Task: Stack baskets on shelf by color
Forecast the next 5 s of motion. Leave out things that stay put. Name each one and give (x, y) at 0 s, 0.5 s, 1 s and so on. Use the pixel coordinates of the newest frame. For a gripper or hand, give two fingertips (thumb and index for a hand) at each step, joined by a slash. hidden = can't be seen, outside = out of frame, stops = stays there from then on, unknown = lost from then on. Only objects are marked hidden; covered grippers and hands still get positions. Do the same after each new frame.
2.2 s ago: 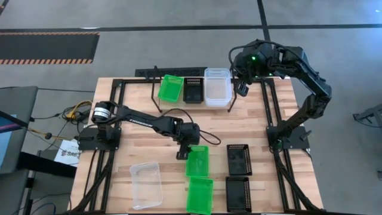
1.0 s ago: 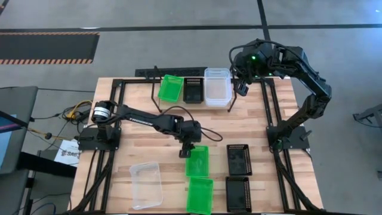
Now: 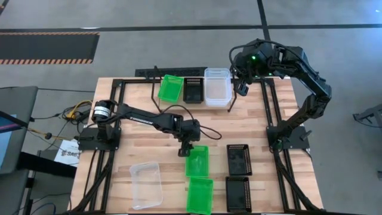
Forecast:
green plastic basket: (197, 161) (197, 160) (197, 148) (189, 105) (172, 85) (166, 84) (167, 88) (169, 90) stops
robot's left gripper: (194, 142)/(193, 148) (195, 141)/(194, 146) (196, 137)/(196, 137) (180, 85)/(180, 85) (167, 72)/(167, 72) (161, 70)/(161, 70) (166, 75)/(166, 75) (166, 75)/(166, 75) (166, 72)/(166, 75) (171, 74)/(171, 76) (171, 73)/(171, 73)
robot's right gripper: (231, 74)/(231, 74) (230, 72)/(230, 72) (229, 71)/(229, 71) (229, 70)/(229, 70) (226, 69)/(226, 69) (215, 75)/(215, 75) (213, 69)/(214, 69) (214, 68)/(214, 68) (214, 69)/(214, 69) (217, 66)/(217, 66) (216, 66)/(217, 66)

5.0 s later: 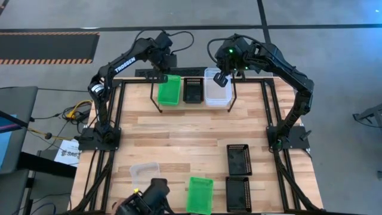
robot's left gripper: (171, 73)/(171, 73) (171, 76)/(171, 76) (172, 75)/(172, 75) (171, 76)/(171, 76) (179, 107)/(179, 107) (180, 121)/(180, 121) (178, 117)/(178, 117) stops
robot's right gripper: (216, 66)/(217, 66) (216, 66)/(216, 66) (216, 66)/(216, 66) (216, 67)/(216, 67) (219, 66)/(220, 65) (239, 99)/(239, 99) (242, 134)/(242, 134) (238, 146)/(238, 144) (241, 152)/(242, 144) (235, 149)/(236, 141) (235, 142)/(236, 134)

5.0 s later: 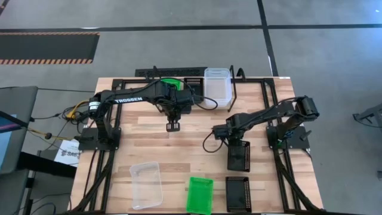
black plastic basket: (239, 156) (239, 155) (234, 144) (234, 123) (230, 109) (220, 105) (217, 103) (215, 102) (209, 88) (202, 75) (198, 74)
robot's left gripper: (178, 118)/(178, 118) (177, 118)/(177, 118) (177, 118)/(177, 118) (195, 114)/(195, 114) (214, 104)/(214, 104) (210, 96)/(211, 102) (210, 91)/(214, 99) (208, 92)/(208, 92) (200, 82)/(200, 82) (192, 69)/(192, 69) (190, 74)/(190, 74)
robot's right gripper: (235, 142)/(236, 134) (236, 143)/(237, 137) (233, 133)/(233, 133) (239, 100)/(239, 100) (238, 94)/(239, 94) (226, 89)/(226, 89) (225, 91)/(225, 91) (221, 92)/(224, 86) (255, 66)/(257, 63) (272, 52)/(273, 52) (306, 46)/(306, 46)

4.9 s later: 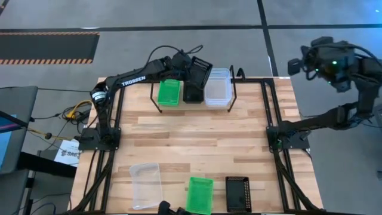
black plastic basket: (198, 73) (196, 78) (194, 82) (193, 83) (193, 84) (194, 84) (196, 87) (195, 85) (194, 80) stops
robot's left gripper: (189, 74)/(189, 74) (188, 84)/(188, 84) (187, 87)/(187, 87) (184, 86)/(184, 86) (185, 86)/(185, 86) (187, 85)/(187, 85) (188, 87)/(188, 87) (187, 88)/(187, 88) (183, 77)/(183, 77) stops
robot's right gripper: (300, 47)/(300, 47) (330, 52)/(330, 52) (338, 55)/(338, 55) (329, 56)/(329, 56) (322, 57)/(322, 57) (291, 71)/(291, 71) (251, 63)/(252, 62) (227, 58)/(227, 57) (212, 61)/(212, 59) (204, 64)/(206, 58) (199, 75)/(200, 68)

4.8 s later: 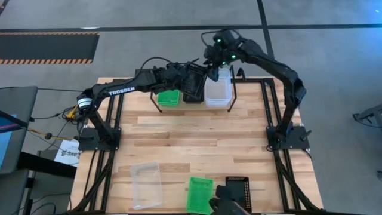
black plastic basket: (194, 80) (195, 82) (198, 84) (202, 75) (200, 78) (198, 81) (196, 84) (195, 89) (194, 91) stops
hand on the right: outside outside outside outside outside outside (220, 207)/(226, 194) (217, 206)/(223, 193) (213, 205)/(218, 192) (207, 204)/(209, 190) (211, 203)/(210, 188)
robot's left gripper: (185, 80)/(185, 80) (186, 80)/(186, 80) (192, 63)/(196, 66) (178, 66)/(183, 71) (178, 75)/(182, 80) stops
robot's right gripper: (202, 69)/(204, 63) (197, 76)/(198, 72) (201, 72)/(201, 72) (201, 65)/(201, 65) (194, 78)/(194, 78) (194, 81)/(194, 81) (196, 75)/(196, 75) (195, 79)/(195, 79) (193, 83)/(193, 83) (192, 83)/(191, 80) (193, 78)/(193, 74)

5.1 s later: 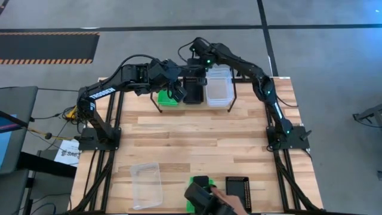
clear plastic basket: (146, 185) (146, 185) (146, 185) (146, 185) (146, 185) (146, 185) (154, 176) (167, 162) (180, 148) (195, 73) (189, 74)
hand on the right: (212, 202)/(211, 188) (230, 207)/(233, 192) outside outside outside outside outside outside outside outside outside
robot's left gripper: (177, 76)/(181, 81) (157, 78)/(162, 82) (154, 118)/(159, 120) (161, 154)/(165, 158) (146, 154)/(147, 161) (149, 155)/(148, 161) (155, 156)/(155, 162) (155, 159)/(155, 163) (180, 125)/(180, 125) (180, 55)/(180, 55) (179, 54)/(179, 54)
robot's right gripper: (194, 77)/(194, 72) (205, 63)/(206, 58) (239, 50)/(242, 46) (269, 50)/(272, 45) (264, 64)/(267, 59) (244, 68)/(247, 64) (240, 74)/(242, 70) (240, 74)/(242, 71) (242, 66)/(242, 66) (228, 61)/(228, 61) (205, 69)/(207, 65)

